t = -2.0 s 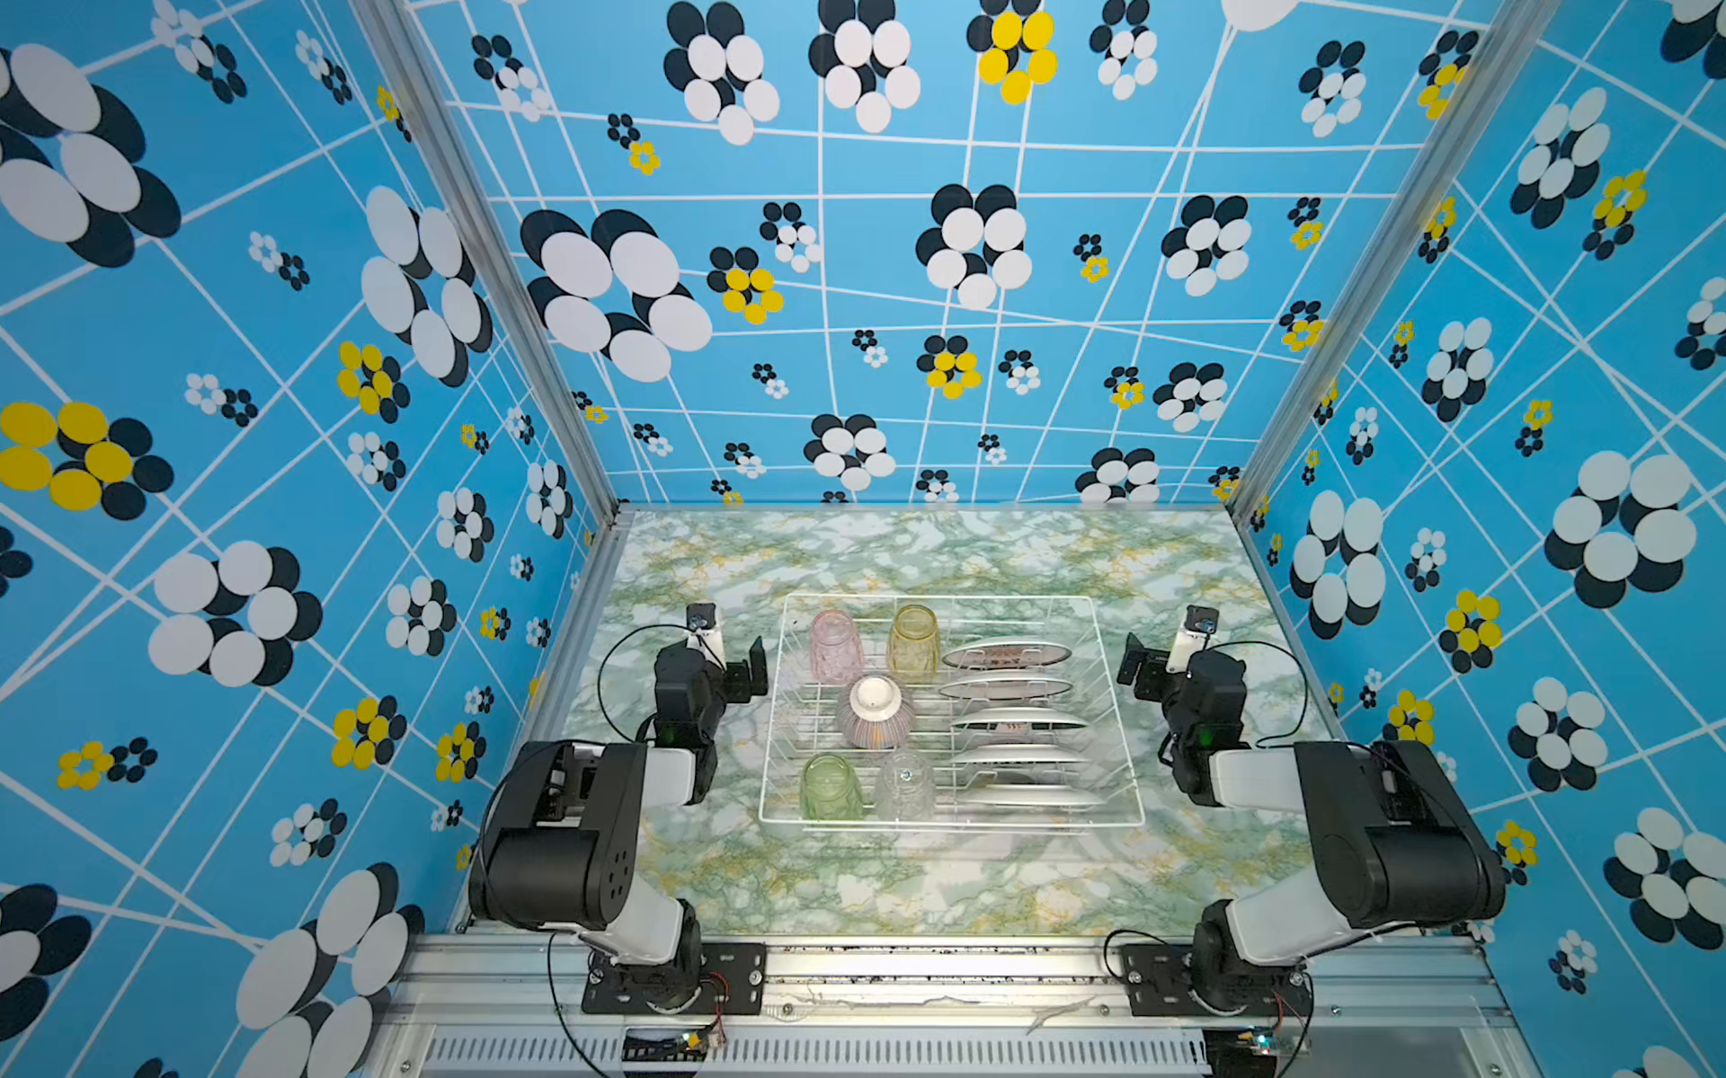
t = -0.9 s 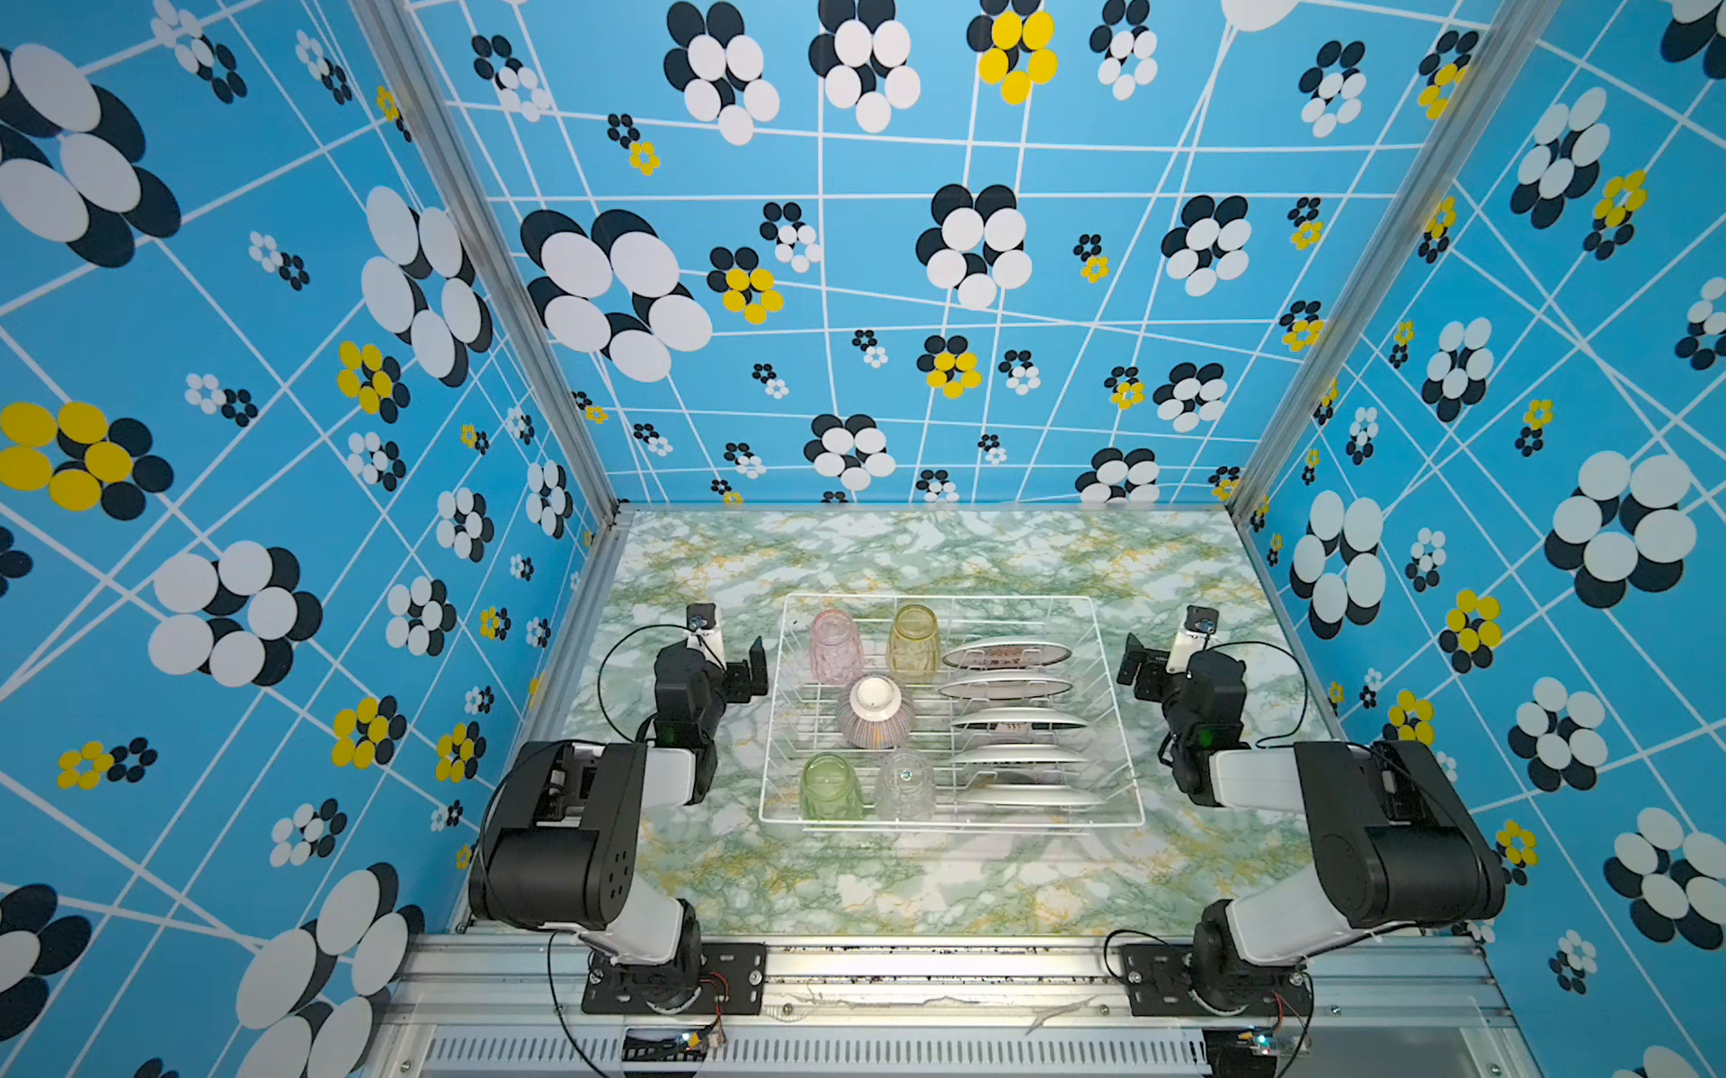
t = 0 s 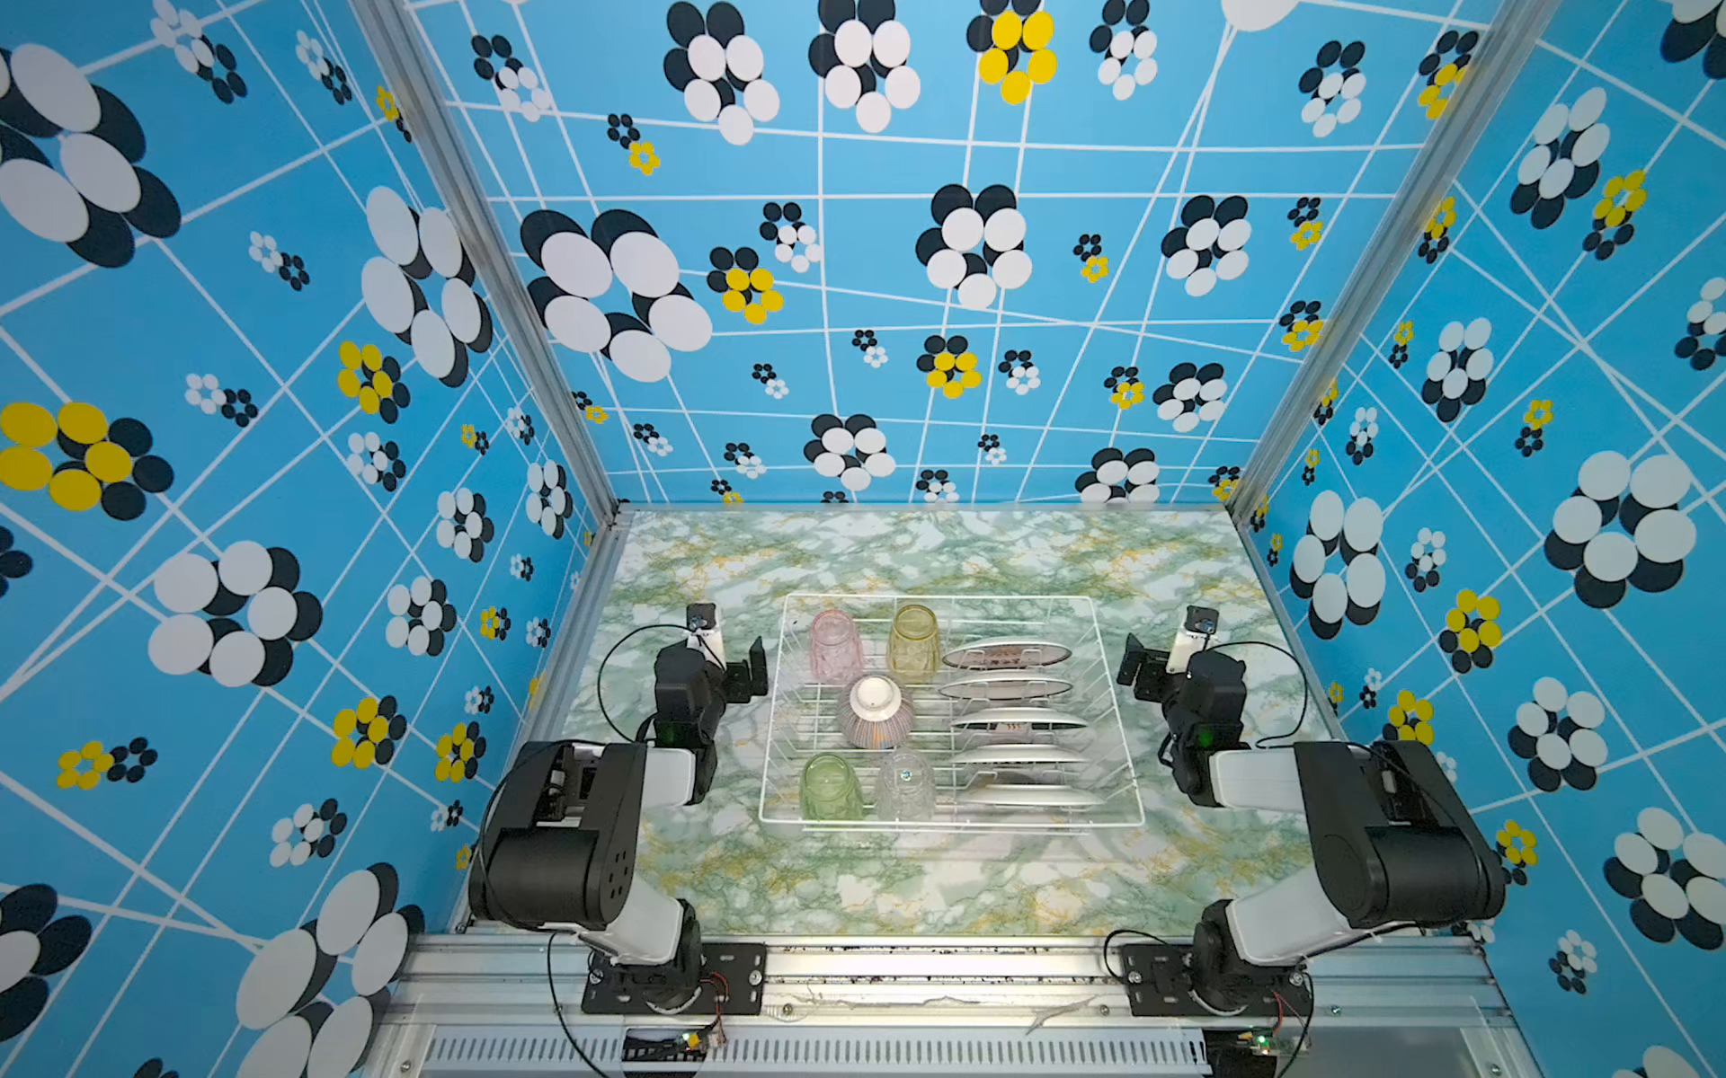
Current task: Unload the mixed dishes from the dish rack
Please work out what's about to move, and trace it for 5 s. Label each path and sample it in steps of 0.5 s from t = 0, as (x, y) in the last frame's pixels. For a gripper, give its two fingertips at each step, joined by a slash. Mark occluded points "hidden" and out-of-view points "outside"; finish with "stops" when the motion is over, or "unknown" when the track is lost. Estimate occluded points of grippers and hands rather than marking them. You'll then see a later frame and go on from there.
robot's left gripper: (696, 641)/(759, 642) (696, 641)/(759, 642) (696, 641)/(759, 642) (696, 641)/(759, 642) (696, 641)/(759, 642) (696, 641)/(759, 642) (696, 641)/(759, 643) (696, 641)/(759, 643) (724, 641)/(734, 641) (843, 555)/(854, 560) (978, 619)/(985, 631)
robot's right gripper: (1132, 637)/(1197, 647) (1132, 637)/(1197, 647) (1132, 637)/(1197, 647) (1132, 637)/(1197, 647) (1132, 637)/(1197, 647) (1132, 637)/(1197, 647) (1132, 637)/(1197, 647) (1131, 637)/(1197, 647) (1141, 642)/(1185, 648) (1155, 593)/(1196, 602) (1098, 627)/(1136, 633)

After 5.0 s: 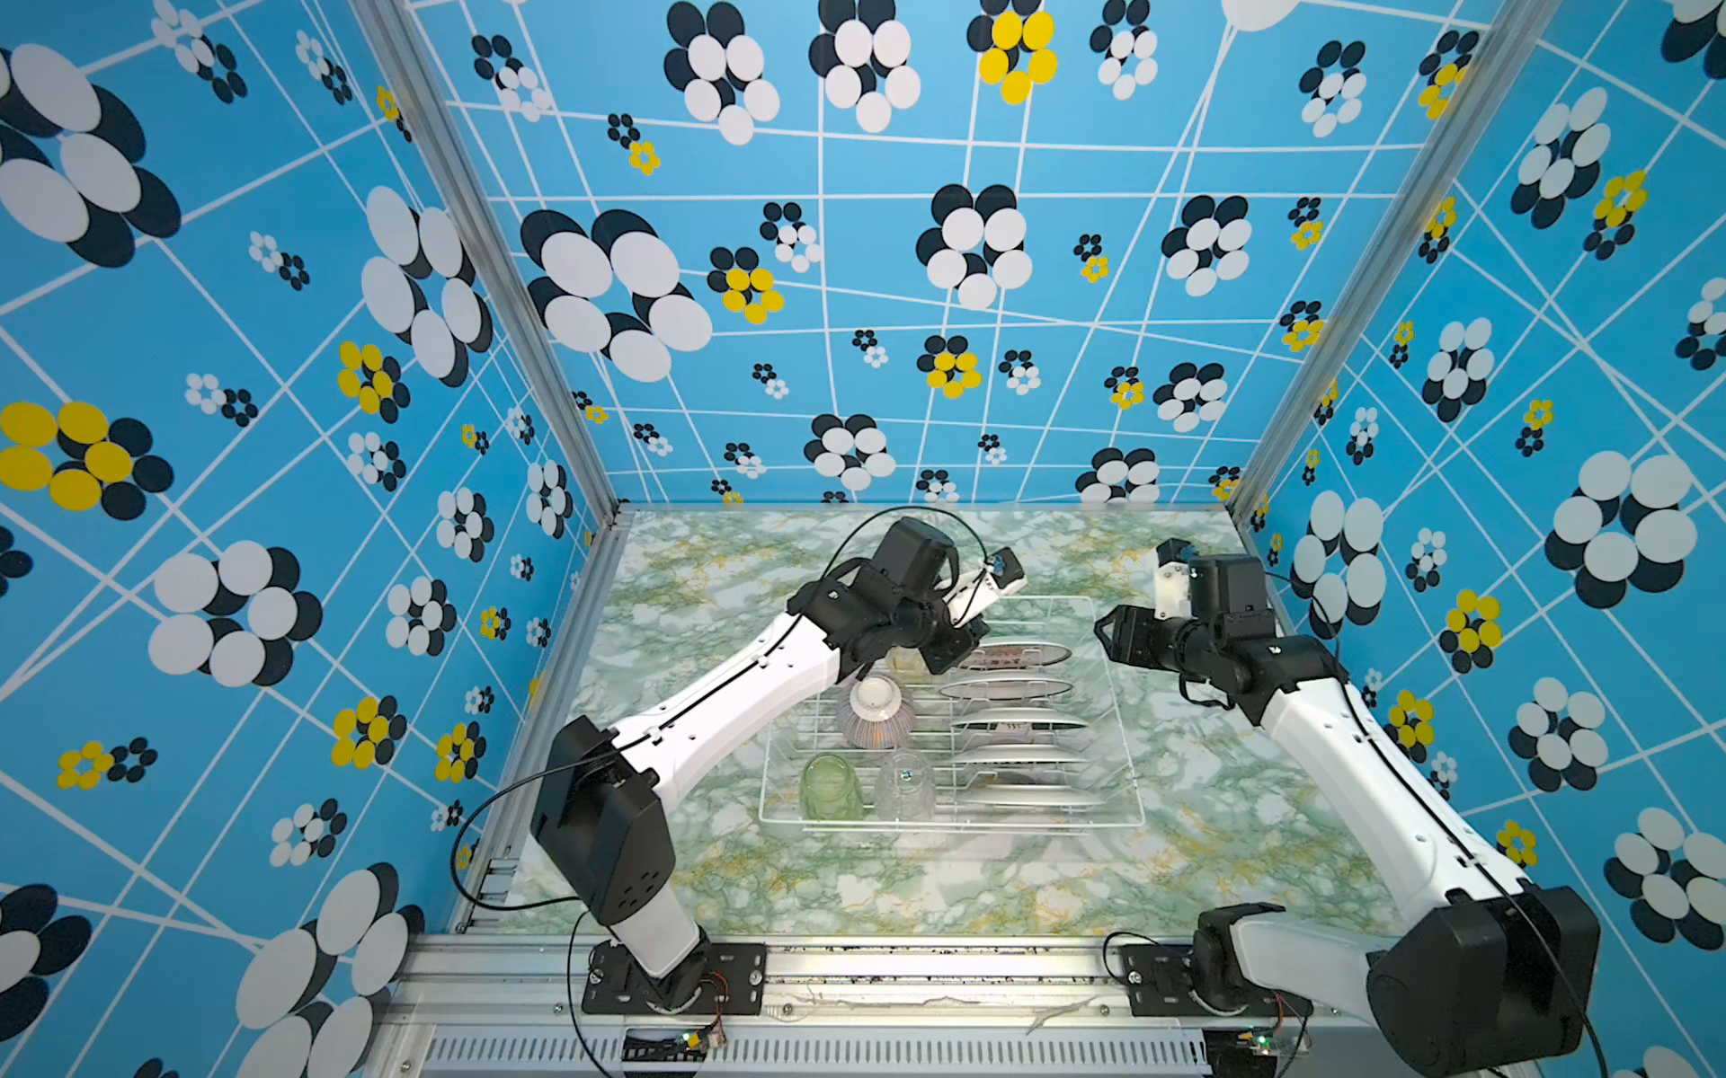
orange sunburst plate: (1006, 655) (1006, 655) (1006, 655) (1006, 653) (1006, 646) (1007, 634) (1013, 580) (1007, 548) (1038, 555) (1054, 554) (1115, 564)
robot's left gripper: (978, 619)/(985, 631) (1001, 636)/(1006, 650) (1010, 635)/(1014, 651) (1003, 633)/(1005, 643) (1005, 618)/(1005, 622) (1000, 608)/(1001, 612) (979, 550)/(982, 554) (959, 527)/(962, 529) (987, 534)/(989, 535) (992, 539)/(994, 540) (943, 570)/(961, 581)
robot's right gripper: (1098, 627)/(1136, 633) (1086, 627)/(1124, 632) (1084, 628)/(1124, 633) (1084, 628)/(1124, 633) (1087, 628)/(1127, 633) (1092, 628)/(1131, 634) (1085, 620)/(1120, 625) (1073, 596)/(1094, 601) (1074, 580)/(1086, 584) (1080, 576)/(1081, 576) (1145, 576)/(1147, 577)

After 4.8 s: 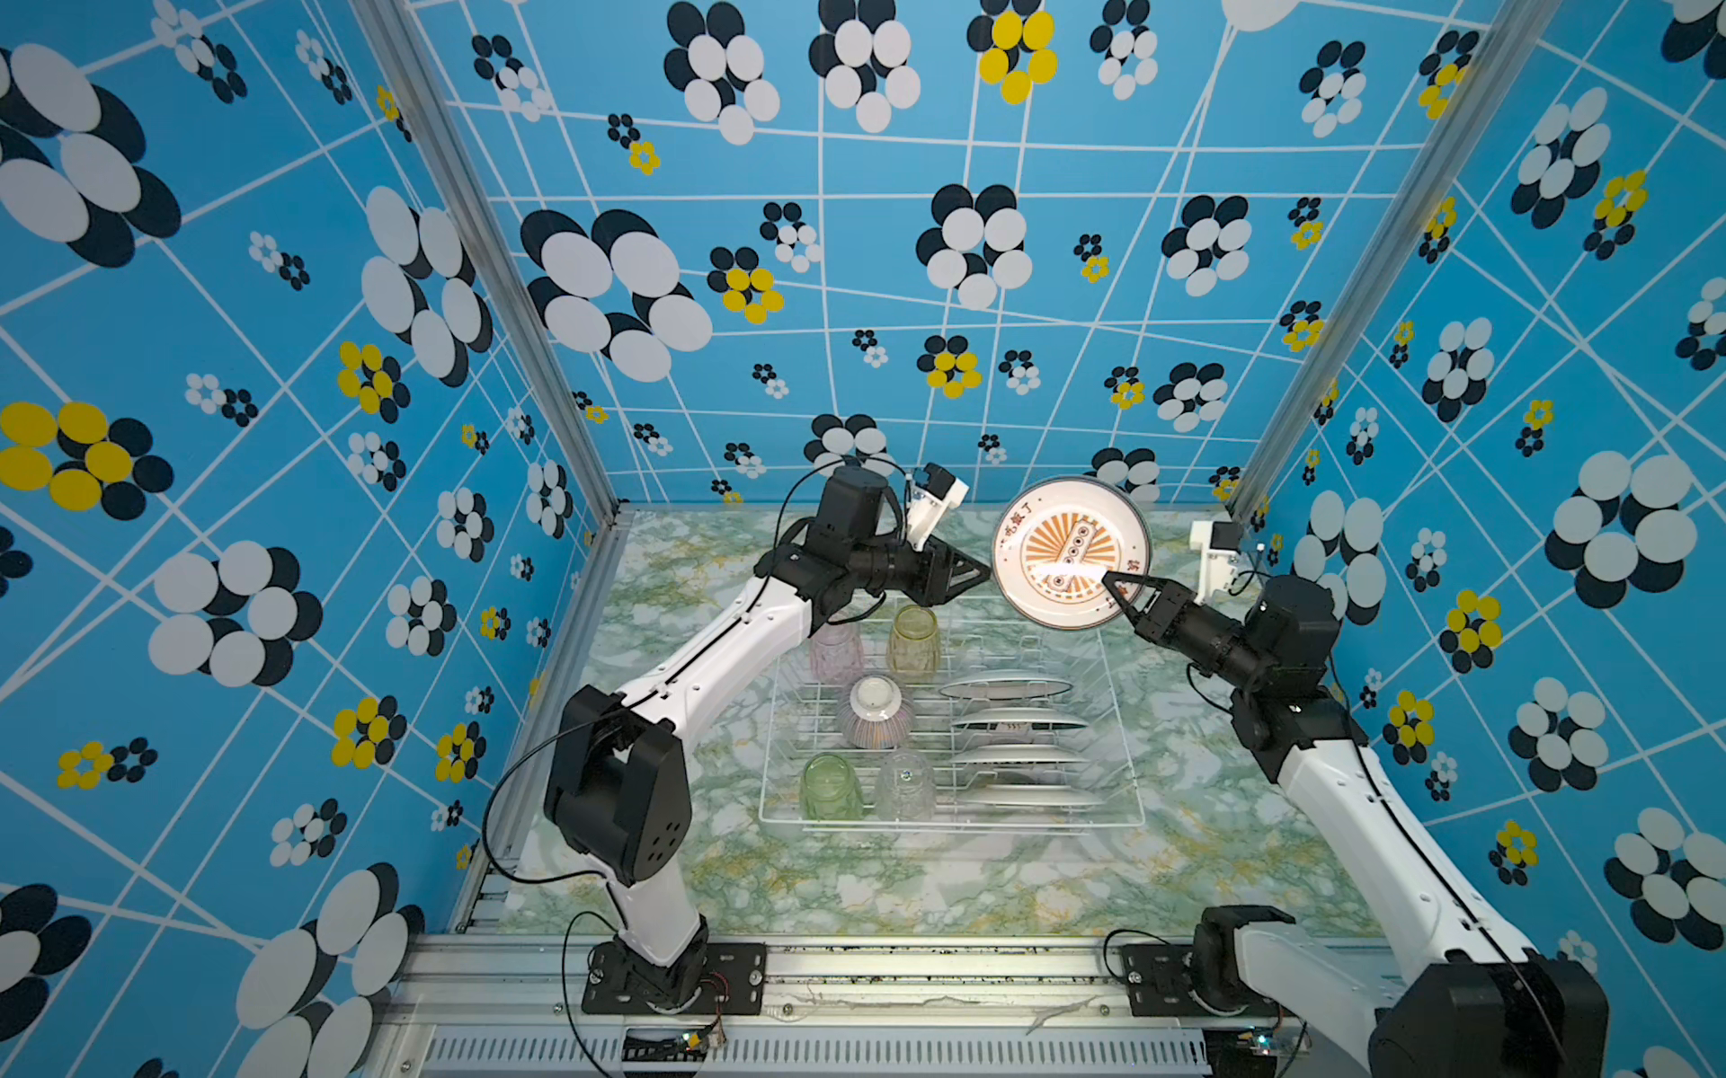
orange sunburst plate: (1071, 552) (1203, 588) (1169, 644) (1155, 646) stops
robot's left gripper: (975, 563)/(989, 571) (902, 563)/(923, 578) (909, 593)/(927, 608) (933, 614)/(950, 632) (943, 613)/(961, 631) (942, 617)/(960, 636) (982, 651)/(995, 681) (1005, 654)/(1014, 687) (1009, 656)/(1014, 679) (1005, 645)/(1009, 665) (1005, 654)/(1006, 658)
robot's right gripper: (1104, 576)/(1105, 577) (1229, 613)/(1230, 615) (1192, 666)/(1194, 668) (1173, 664)/(1174, 666) (1166, 673)/(1176, 688) (1173, 676)/(1195, 703) (1195, 655)/(1227, 686) (1185, 641)/(1222, 670) stops

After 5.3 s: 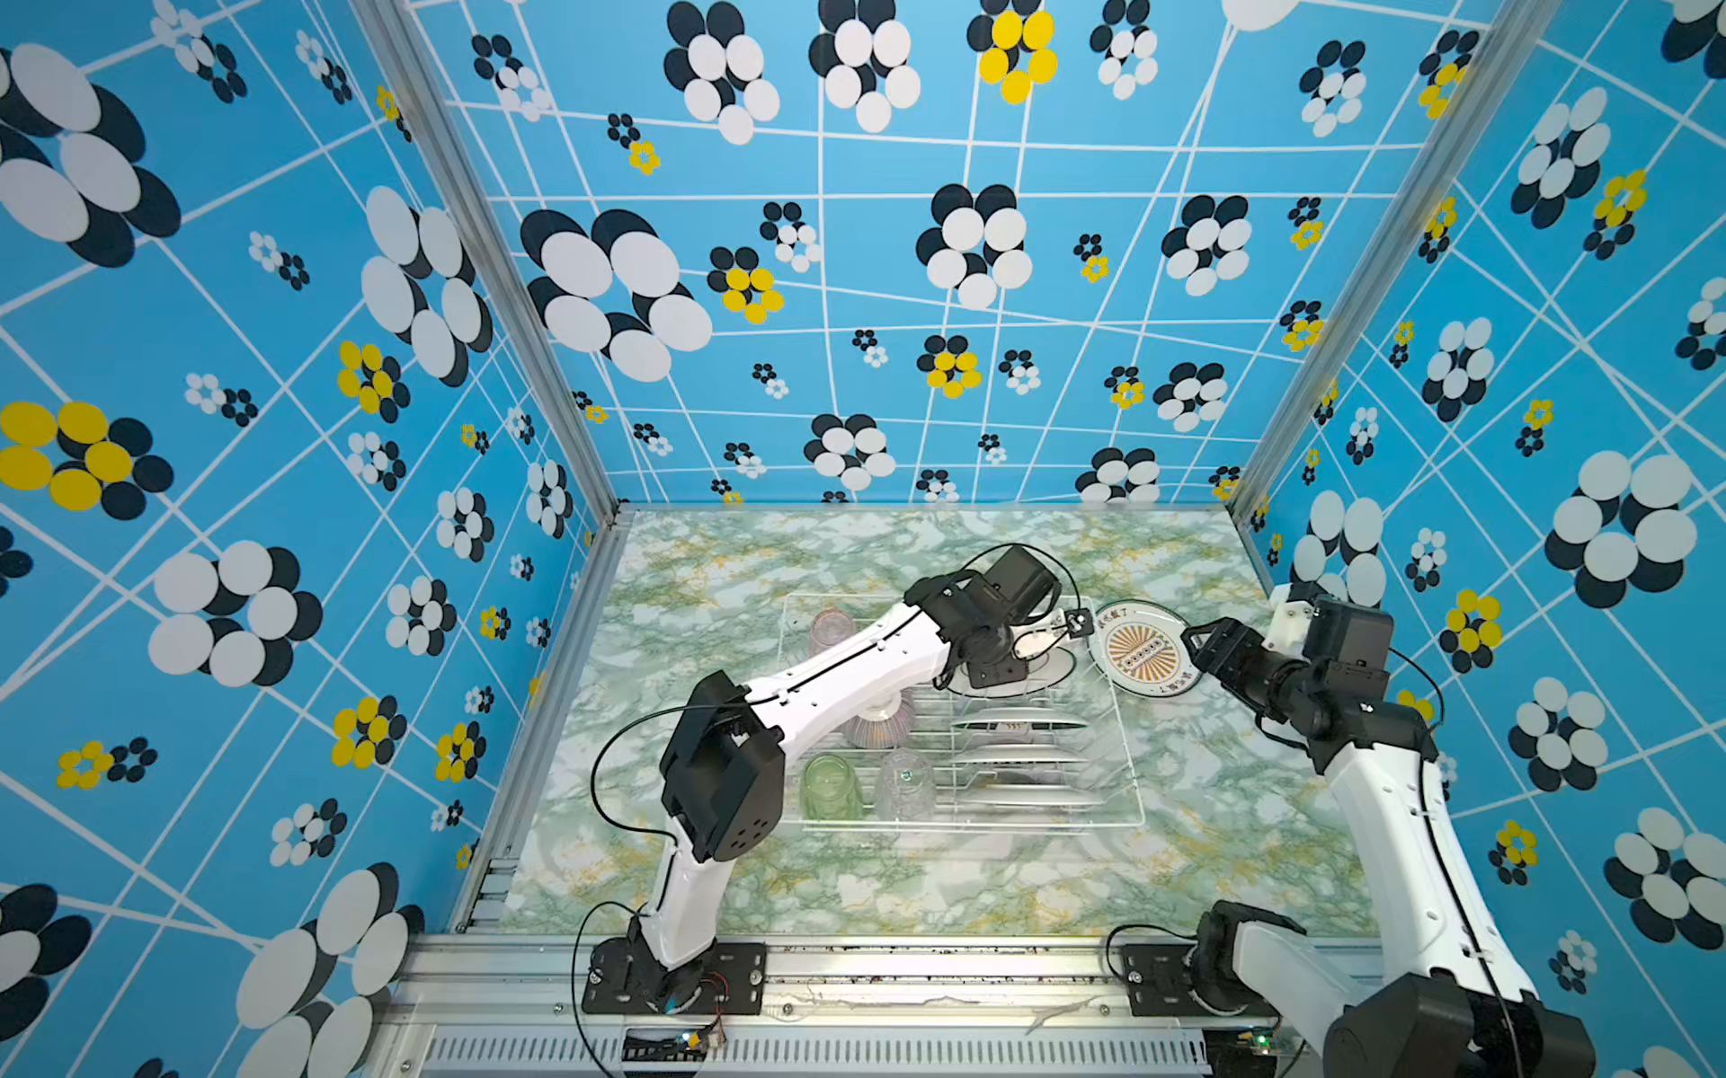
white plate with thin dark rings: (1011, 671) (1014, 612) (1014, 561) (1042, 564) (1066, 569) (1071, 569) (1126, 581) (1185, 605) (1171, 628) (1164, 635) (1163, 645)
robot's left gripper: (1005, 646)/(1005, 650) (974, 574)/(977, 578) (978, 547)/(980, 548) (1003, 551)/(1004, 551) (1025, 556)/(1027, 556) (1011, 567)/(1032, 572) (948, 570)/(999, 607) (903, 593)/(958, 631) (920, 599)/(966, 639) (934, 598)/(979, 640) (935, 602)/(980, 646)
robot's right gripper: (1185, 634)/(1221, 662) (1166, 623)/(1197, 645) (1109, 614)/(1127, 623) (1087, 598)/(1100, 604) (1080, 586)/(1083, 589) (1082, 589)/(1084, 590) (1142, 589)/(1145, 592) (1205, 627)/(1208, 631) (1184, 642)/(1186, 646) (1174, 652)/(1176, 656) (1169, 655)/(1176, 668)

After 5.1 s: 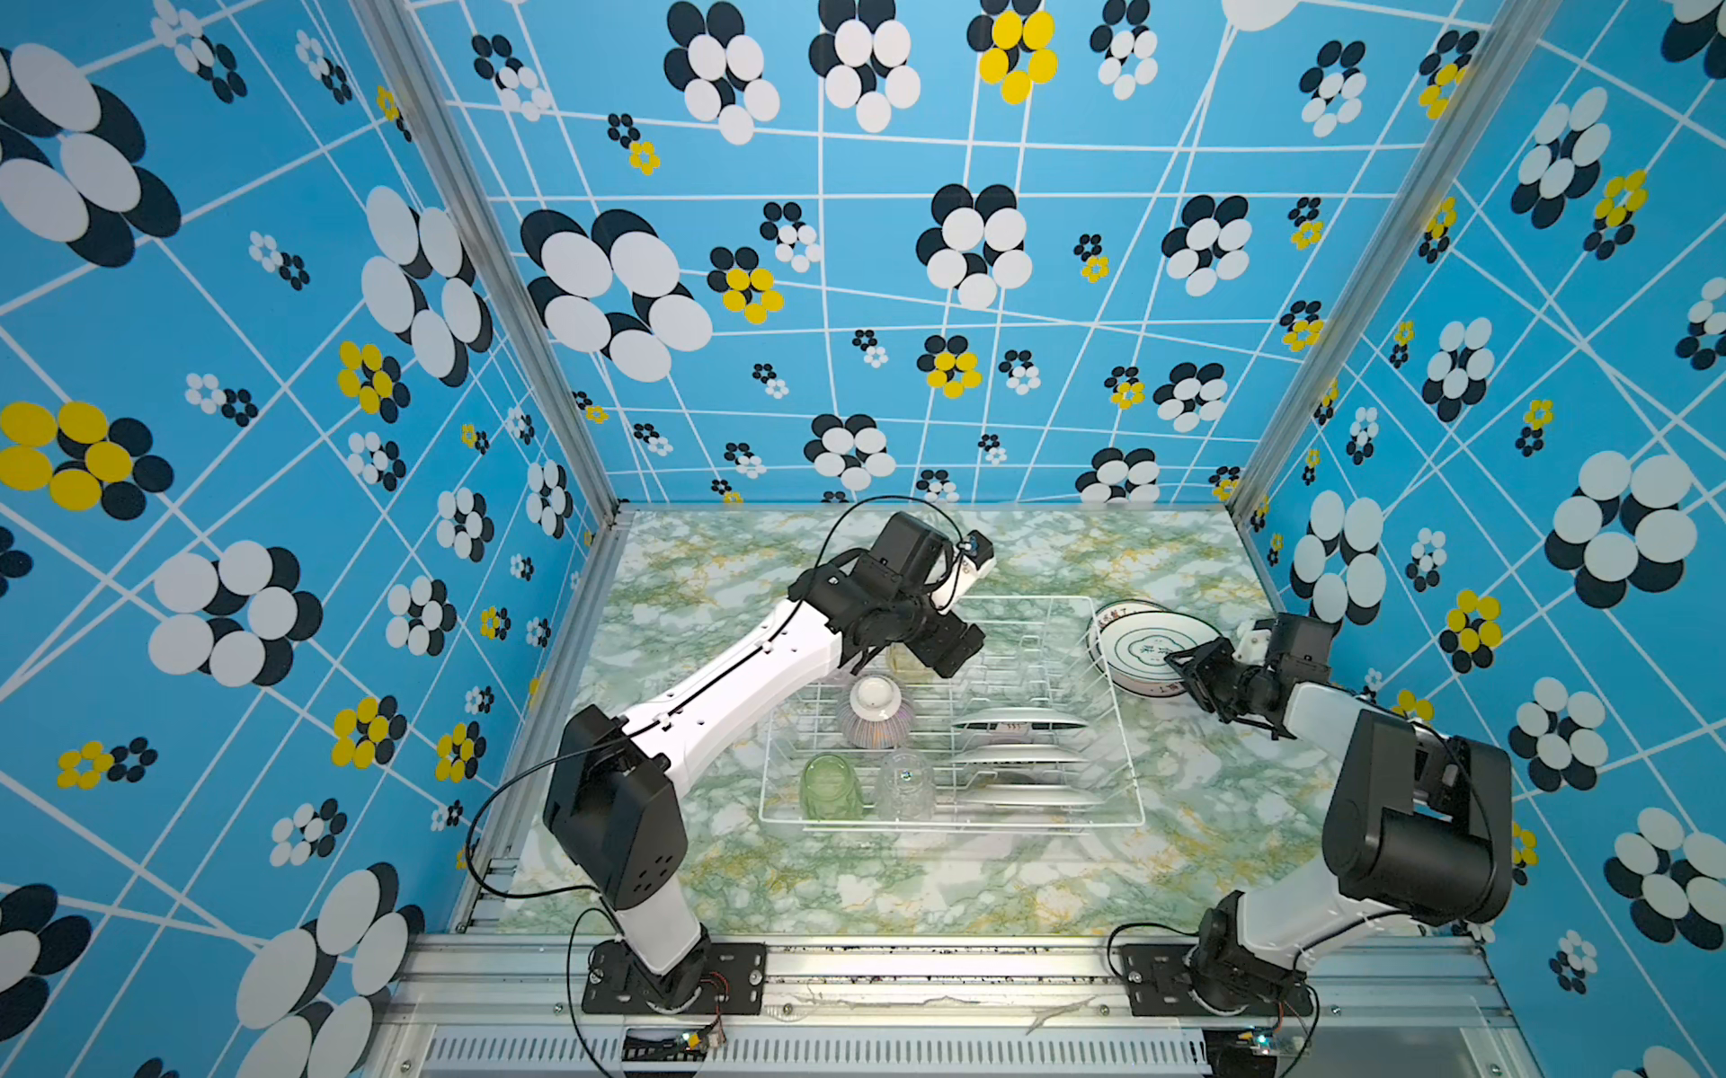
robot's left gripper: (935, 603)/(979, 647) (936, 607)/(980, 652) (936, 610)/(979, 655) (938, 616)/(980, 662) (936, 619)/(977, 666) (934, 623)/(975, 670) (975, 654)/(1005, 709) (1002, 670)/(1026, 729) (1012, 685)/(1027, 724) (1012, 683)/(1023, 713) (1014, 676)/(1023, 701)
robot's right gripper: (1167, 657)/(1176, 672) (1168, 674)/(1183, 694) (1171, 681)/(1193, 707) (1182, 667)/(1216, 698) (1166, 658)/(1205, 686) (1161, 661)/(1203, 689) (1183, 633)/(1227, 661) stops

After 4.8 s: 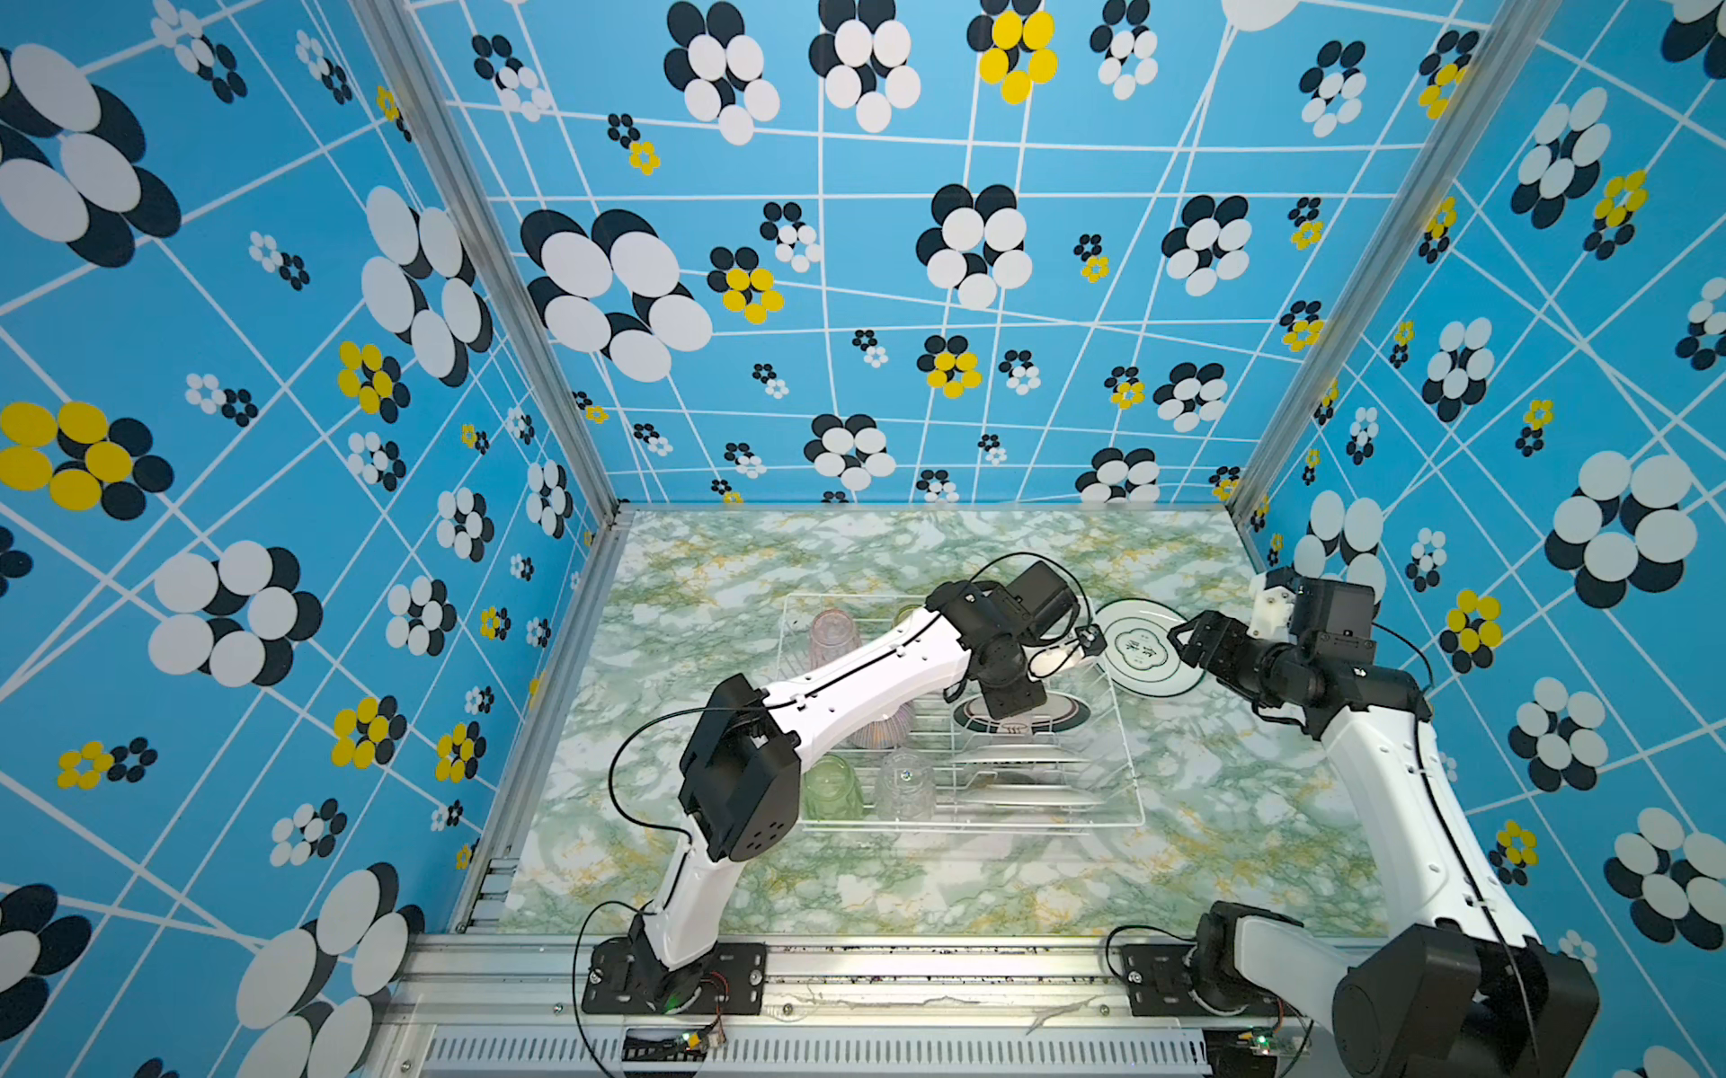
plate with dark green and red rim: (1019, 714) (1022, 711) (1023, 708) (1022, 691) (1006, 631) (1022, 582) (1054, 574) (1062, 576) (1100, 572) (1153, 585) (1157, 623)
robot's left gripper: (1014, 675)/(1024, 704) (1014, 676)/(1023, 698) (1015, 680)/(1017, 687) (1009, 669)/(1012, 675) (984, 612)/(987, 616) (988, 571)/(991, 573) (1019, 563)/(1022, 563) (1017, 571)/(1039, 579) (951, 569)/(994, 595) (929, 615)/(970, 660) (929, 620)/(970, 667)
robot's right gripper: (1171, 634)/(1215, 661) (1168, 634)/(1212, 660) (1164, 634)/(1208, 660) (1156, 635)/(1200, 659) (1145, 627)/(1186, 648) (1115, 616)/(1138, 626) (1095, 598)/(1105, 603) (1095, 590)/(1096, 591) (1117, 583)/(1119, 585) (1195, 609)/(1197, 611) (1182, 639)/(1184, 642)

